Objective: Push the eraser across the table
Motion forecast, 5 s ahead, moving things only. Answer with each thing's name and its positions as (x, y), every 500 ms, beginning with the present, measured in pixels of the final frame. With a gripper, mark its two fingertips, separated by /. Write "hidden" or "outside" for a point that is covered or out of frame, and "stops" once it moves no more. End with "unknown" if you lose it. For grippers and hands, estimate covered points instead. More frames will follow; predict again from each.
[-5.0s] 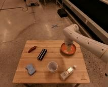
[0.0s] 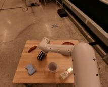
black and white striped eraser: (42, 54) (41, 54) (41, 55) (41, 55) (41, 55) (40, 55) (40, 55) (40, 53) (39, 52) (39, 51) (37, 52)
robot's right gripper: (45, 53)/(45, 52) (45, 53)/(44, 53) (44, 54)/(44, 53) (44, 54)/(44, 54) (43, 55)/(43, 54) (42, 56)/(42, 55) (42, 56)/(41, 55) (42, 55)/(41, 53) (43, 53)/(42, 51) (42, 52)/(41, 50) (40, 52)/(38, 50)

